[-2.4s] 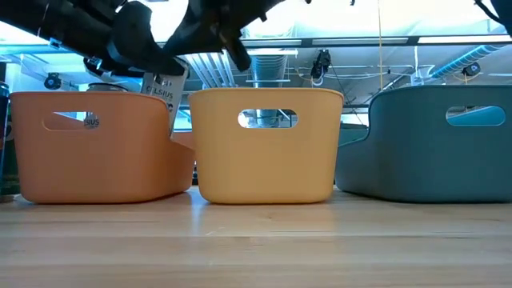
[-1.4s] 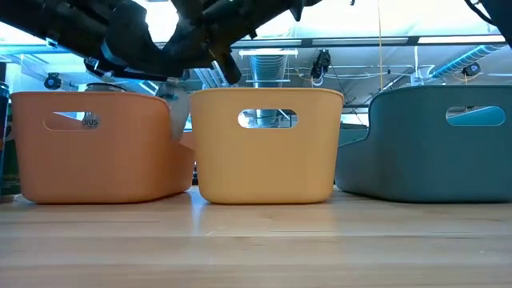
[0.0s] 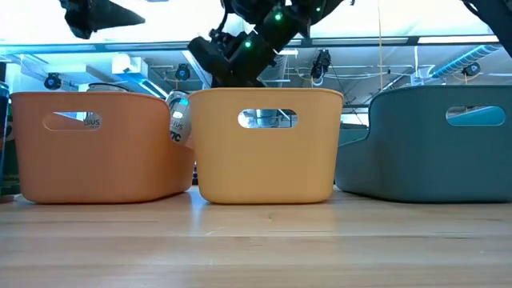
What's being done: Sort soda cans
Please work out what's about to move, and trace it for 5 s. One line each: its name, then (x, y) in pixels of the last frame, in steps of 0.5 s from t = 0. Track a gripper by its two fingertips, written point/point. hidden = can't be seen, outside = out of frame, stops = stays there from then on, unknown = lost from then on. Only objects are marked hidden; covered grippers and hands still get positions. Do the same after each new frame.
white Celsius can: (167, 140) (167, 140) (165, 140) (158, 139) (152, 138) stops
left gripper: (146, 21)/(138, 18) (149, 51)/(141, 58) (152, 75)/(144, 89) (152, 74)/(144, 84) (150, 63)/(143, 69) (143, 14)/(136, 8) outside outside outside outside outside
right gripper: (200, 120)/(214, 125) (197, 119)/(212, 123) (193, 114)/(207, 117) (184, 92)/(195, 92) (176, 75)/(186, 72) outside (345, 24)/(359, 31) (345, 82)/(372, 86) (370, 101)/(405, 99) (389, 118)/(427, 113) (397, 132)/(435, 128)

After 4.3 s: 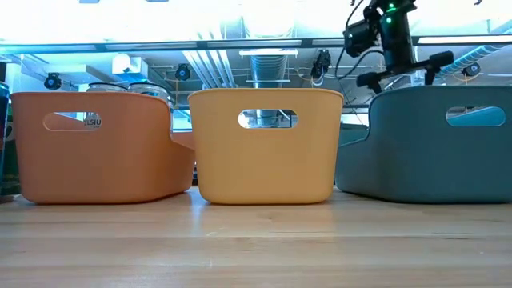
blue and silver Red Bull can: hidden hidden hidden hidden (419, 102) (382, 76) (362, 72) (362, 124) (363, 145) stops
right gripper: (386, 112)/(424, 107) (394, 126)/(432, 122) (401, 136)/(433, 134) (405, 130)/(429, 129) (405, 108)/(432, 107) (373, 61)/(396, 62) (348, 56)/(378, 57) (348, 109)/(375, 109) (349, 132)/(377, 132) (350, 121)/(380, 123) (362, 60)/(387, 76)

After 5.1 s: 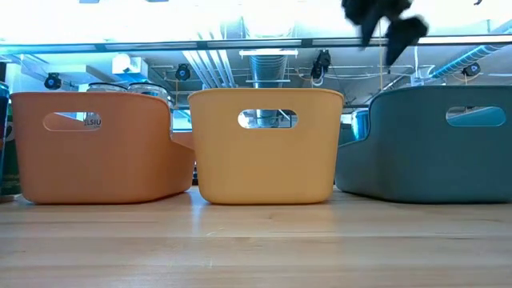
blue and silver Red Bull can: hidden hidden hidden hidden hidden hidden hidden hidden (409, 57) (410, 114) hidden
right gripper: (364, 48)/(388, 66) (418, 10)/(467, 21) outside outside outside outside outside outside (404, 34)/(416, 33) (412, 100)/(408, 101) (405, 128)/(400, 128)

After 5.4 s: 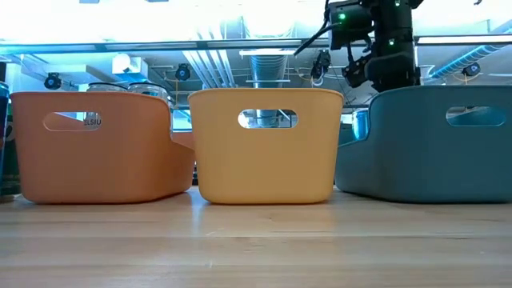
blue and silver Red Bull can: (2, 139) (2, 139) (2, 139) (2, 139) (2, 139) (0, 139) (0, 135) (0, 128) (3, 11) (226, 3) (330, 10)
left gripper: outside outside outside (0, 36)/(0, 35) (0, 76)/(0, 70) (0, 108)/(9, 105) (0, 115)/(14, 115) (0, 110)/(0, 107) outside outside outside
right gripper: (402, 130)/(392, 128) (381, 88)/(369, 79) (368, 59)/(356, 45) (366, 53)/(357, 38) (364, 53)/(358, 38) (363, 53)/(358, 38) (363, 53)/(357, 38) (363, 53)/(357, 38) (334, 21)/(339, 13) outside outside

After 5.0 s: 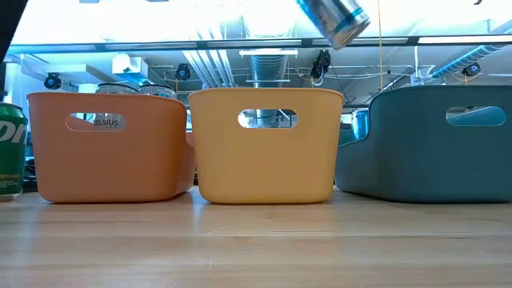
orange plastic bin: (112, 147) (112, 147) (112, 147) (112, 147) (112, 147) (112, 147) (112, 147) (112, 147) (108, 147) (103, 147) (102, 147)
blue and silver Red Bull can: (330, 10) (349, 2) (347, 3) hidden hidden (436, 4) (432, 10) (437, 3) (435, 7) (419, 24) (399, 25)
left gripper: outside outside outside outside outside outside (134, 51)/(138, 45) (44, 82)/(78, 93) (9, 88)/(41, 108) (0, 81)/(26, 105) outside
right gripper: outside outside outside outside outside outside (404, 0)/(381, 5) outside (404, 0)/(384, 13) (403, 7)/(382, 21) outside

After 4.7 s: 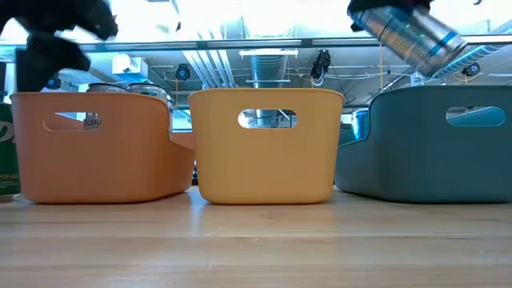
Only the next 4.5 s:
blue and silver Red Bull can: (409, 34) (392, 18) (378, 6) hidden hidden hidden hidden hidden hidden hidden

